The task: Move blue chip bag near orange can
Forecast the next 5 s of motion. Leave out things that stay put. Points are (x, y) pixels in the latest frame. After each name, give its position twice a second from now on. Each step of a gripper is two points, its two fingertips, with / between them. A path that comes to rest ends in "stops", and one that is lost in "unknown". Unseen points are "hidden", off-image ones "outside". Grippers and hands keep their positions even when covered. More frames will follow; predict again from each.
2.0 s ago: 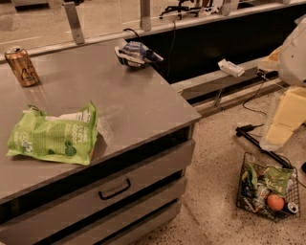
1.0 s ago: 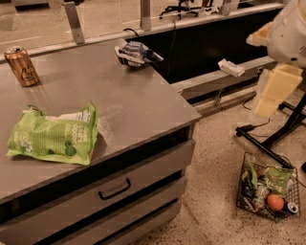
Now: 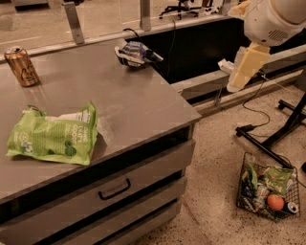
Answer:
blue chip bag: (136, 54) (136, 54) (136, 54) (136, 54) (136, 54) (136, 54) (136, 54) (133, 54) (130, 54) (128, 53) (126, 53)
robot gripper with yellow fingers: (232, 89)/(229, 13) (224, 88)/(220, 11) (194, 77)/(195, 5) (164, 68)/(166, 1) (143, 68)/(141, 4) (132, 72)/(129, 23) (125, 71)/(123, 46) (127, 68)/(125, 56) (128, 64)/(125, 56) (128, 58)/(123, 50) (127, 52)/(121, 44)

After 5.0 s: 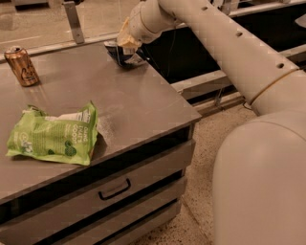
blue chip bag: (126, 53) (116, 49) (109, 44) (104, 42) (99, 39) (91, 39) (78, 42) (68, 45) (59, 49) (55, 52) (56, 55)
robot gripper with yellow fingers: (127, 52)/(121, 44) (118, 40)/(110, 33) (109, 28)/(101, 21) (105, 25)/(96, 18) (100, 23)/(91, 16) (92, 22)/(82, 15) (77, 24)/(67, 17) (67, 27)/(57, 19) (57, 31)/(47, 23) (52, 35)/(43, 27) (52, 39)/(43, 32)

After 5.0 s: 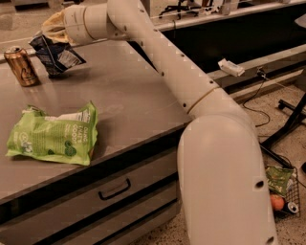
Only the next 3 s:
blue chip bag: (56, 55) (54, 55) (52, 56) (54, 61) (57, 66) stops
robot gripper with yellow fingers: (52, 39)/(43, 32) (49, 40)/(40, 32) (48, 41)/(38, 33) (53, 54)/(37, 17) (59, 68)/(36, 0) (69, 67)/(48, 0) (86, 67)/(66, 0)

